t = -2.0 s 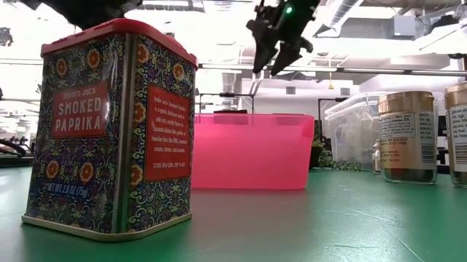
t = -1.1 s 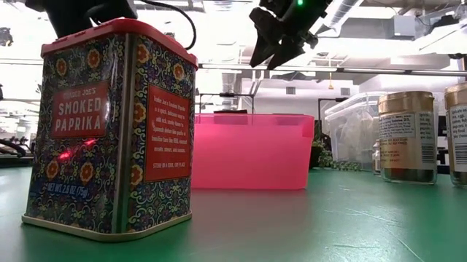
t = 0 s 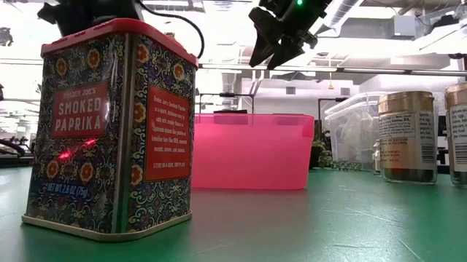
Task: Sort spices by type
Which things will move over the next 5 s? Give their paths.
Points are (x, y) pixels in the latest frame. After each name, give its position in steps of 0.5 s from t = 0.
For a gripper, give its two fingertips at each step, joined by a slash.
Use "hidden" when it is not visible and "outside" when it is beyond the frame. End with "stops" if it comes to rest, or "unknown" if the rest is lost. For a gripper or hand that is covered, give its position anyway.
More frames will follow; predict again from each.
small red-lidded spice tin: hidden hidden (187, 86) (221, 97) (245, 112) (253, 116) (246, 119) (240, 125) hidden hidden hidden
robot's left gripper: (124, 132)/(115, 134) (131, 132)/(125, 135) (179, 77)/(179, 76) (222, 85)/(227, 86) (242, 109)/(251, 109) (247, 105)/(258, 102) (242, 112)/(254, 110) (238, 114)/(251, 111) (238, 131)/(252, 129) (237, 131)/(253, 131) (255, 110)/(267, 112)
robot's right gripper: (251, 65)/(269, 68) (252, 66)/(270, 68) (265, 80)/(283, 77) (293, 67)/(311, 68) (318, 63)/(337, 67) (318, 60)/(335, 64) (317, 53)/(333, 57) (317, 50)/(332, 54) (317, 46)/(330, 51) (317, 46)/(330, 51) (321, 49)/(333, 53)

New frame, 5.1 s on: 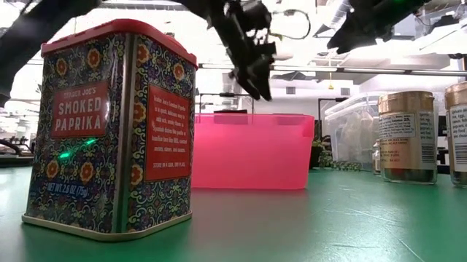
patterned smoked paprika tin: (114, 131) (114, 131) (114, 131) (114, 131) (114, 131) (122, 132) (124, 132) (131, 122) (150, 97) (289, 56) (290, 82)
robot's left gripper: (258, 100)/(268, 101) (230, 40)/(228, 24) outside (185, 19)/outside (174, 60)/(81, 7) (199, 59)/(131, 25) (192, 64)/(122, 23) (166, 105)/(94, 86) (178, 82)/(129, 64) (289, 45)/(281, 39) (288, 77)/(288, 79)
robot's right gripper: (326, 46)/(338, 51) (337, 35)/(347, 44) (334, 38)/(345, 47) stops

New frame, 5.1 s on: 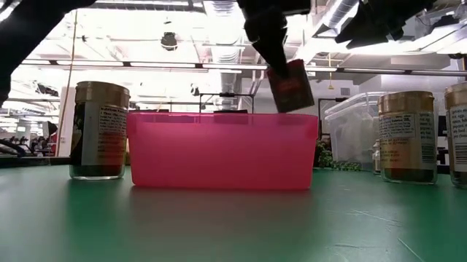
patterned smoked paprika tin: (290, 87) (251, 102) (227, 112) (221, 120) (218, 128) hidden hidden hidden hidden hidden hidden
robot's left gripper: (286, 76)/(286, 78) (250, 95)/(251, 97) (225, 108)/(225, 108) (217, 112)/(218, 112) (219, 122)/(219, 124) (211, 124)/(210, 127) (206, 127)/(206, 132) (200, 118)/(199, 124) (196, 77)/(192, 71) (142, 76)/(126, 74) (150, 83)/(138, 80)

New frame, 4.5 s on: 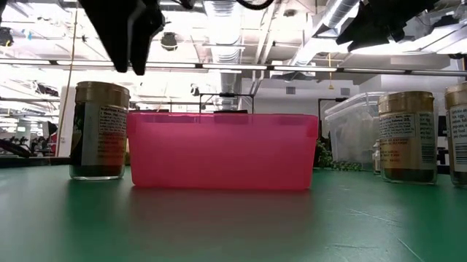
gold-lidded spice jar with dark label: (99, 131) (99, 131) (98, 131) (91, 131) (86, 131) (100, 113) (139, 83) (177, 85) (195, 115) (191, 133) (191, 135)
robot's left gripper: (142, 76)/(126, 74) (150, 83)/(138, 80) (130, 108)/(112, 107) (110, 114)/(86, 116) (99, 114)/(68, 113) (101, 101)/(72, 99) (144, 71)/(127, 64) (192, 73)/(186, 69) (193, 109)/(186, 109) (195, 116)/(186, 118) (193, 79)/(182, 74)

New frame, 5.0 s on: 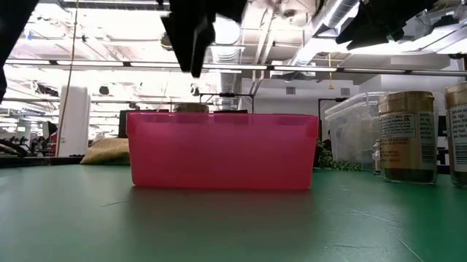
small glass spice jar: hidden hidden hidden hidden hidden hidden (88, 57) (152, 60) (195, 94) (194, 139) (193, 147)
robot's left gripper: (193, 79)/(182, 74) (111, 51)/(60, 34) (65, 92)/(5, 86) (14, 113)/outside outside outside (53, 112)/(19, 100) (170, 78)/(160, 62) (213, 95)/(211, 83) (199, 145)/(193, 141) (205, 134)/(195, 131)

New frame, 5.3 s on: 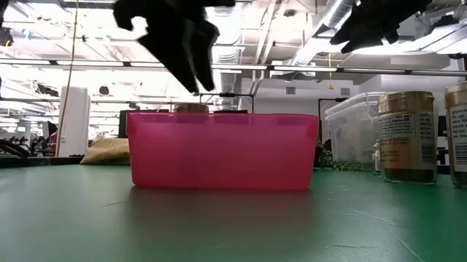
gold-lidded spice jar with tan label: (407, 138) (407, 138) (407, 138) (407, 138) (407, 138) (407, 138) (407, 138) (408, 137) (385, 130) (323, 112) (261, 94)
robot's left gripper: (214, 92)/(199, 94) (170, 77)/(154, 85) (153, 74)/(142, 81) (157, 75)/(151, 83) (158, 74)/(152, 82) (159, 73)/(154, 81) (160, 73)/(155, 80) (159, 74)/(154, 81) (159, 76)/(156, 83) (158, 77)/(157, 83) (147, 83)/(147, 86)
robot's right gripper: (330, 43)/(341, 51) (315, 41)/(328, 51) (300, 32)/(313, 42) (322, 77)/(334, 90) (357, 91)/(367, 102) (375, 87)/(382, 99) (383, 88)/(392, 106) (407, 131)/(413, 133) (381, 114)/(385, 124) (310, 76)/(315, 87) (257, 88)/(259, 94)

